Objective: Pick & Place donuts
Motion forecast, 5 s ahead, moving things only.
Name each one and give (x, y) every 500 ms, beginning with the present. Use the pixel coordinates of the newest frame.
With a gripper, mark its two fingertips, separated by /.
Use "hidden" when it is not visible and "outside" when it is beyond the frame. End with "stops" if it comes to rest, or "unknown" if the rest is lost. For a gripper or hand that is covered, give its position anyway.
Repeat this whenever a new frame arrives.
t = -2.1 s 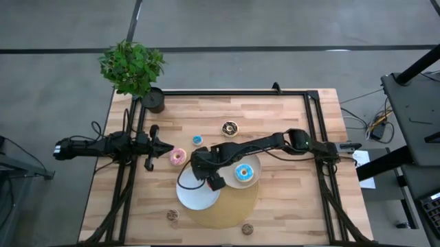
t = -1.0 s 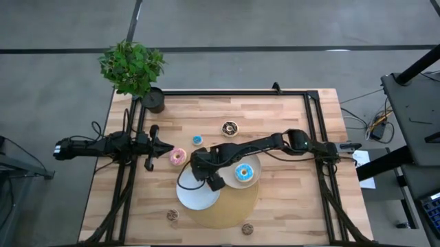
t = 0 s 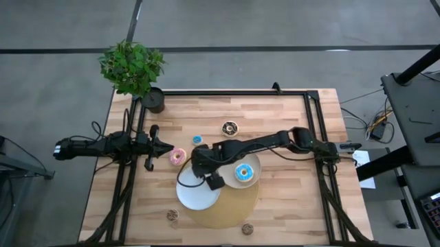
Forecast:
robot's right gripper: (203, 179)/(199, 167) (207, 186)/(202, 174) (218, 199)/(211, 186) (244, 209)/(232, 199) (269, 229)/(255, 221) (271, 238)/(257, 229) (269, 243)/(255, 235) (266, 239)/(253, 231) (260, 234)/(248, 226) (258, 231)/(246, 223) (258, 231)/(246, 223)

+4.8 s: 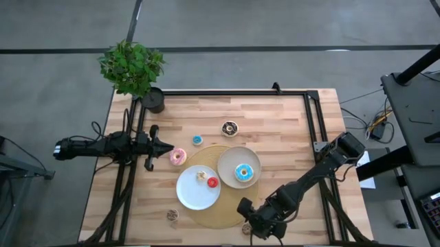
robot's right gripper: (258, 230)/(246, 223) (258, 231)/(246, 223) (259, 231)/(247, 223) (256, 236)/(244, 228) (256, 233)/(244, 226) (254, 233)/(243, 225) (253, 232)/(243, 225) (252, 232)/(244, 226) (248, 231)/(240, 225) (229, 220)/(221, 213) (213, 201)/(207, 193)

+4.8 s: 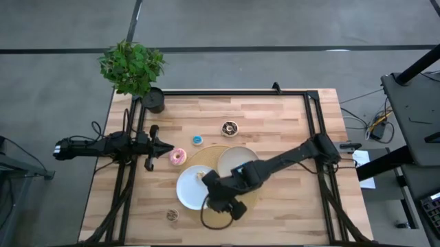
robot's right gripper: (217, 208)/(210, 199) (212, 196)/(207, 187) (211, 197)/(206, 188) (210, 198)/(205, 190) (210, 199)/(205, 191) (211, 198)/(206, 190) (213, 198)/(208, 190) (213, 199)/(208, 190) (213, 199)/(206, 188) (209, 197)/(203, 186) (206, 192)/(200, 181)

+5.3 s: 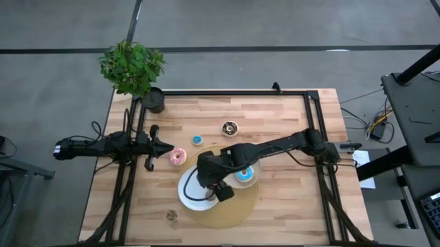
robot's right gripper: (209, 189)/(204, 178) (212, 186)/(207, 176) (222, 178)/(218, 167) (227, 153)/(226, 143) (226, 136)/(227, 126) (225, 131)/(227, 121) (227, 129)/(229, 119) (224, 129)/(225, 119) (228, 135)/(228, 127) stops

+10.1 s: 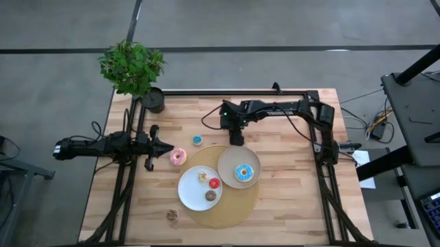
robot's right gripper: (229, 134)/(229, 128) (227, 136)/(227, 130) (231, 152)/(230, 146) (240, 160)/(239, 154) (242, 162)/(241, 157) (243, 163)/(242, 158) (243, 164)/(242, 158) (244, 165)/(242, 157) (245, 164)/(243, 156) (245, 162)/(243, 155) (245, 159)/(244, 152)

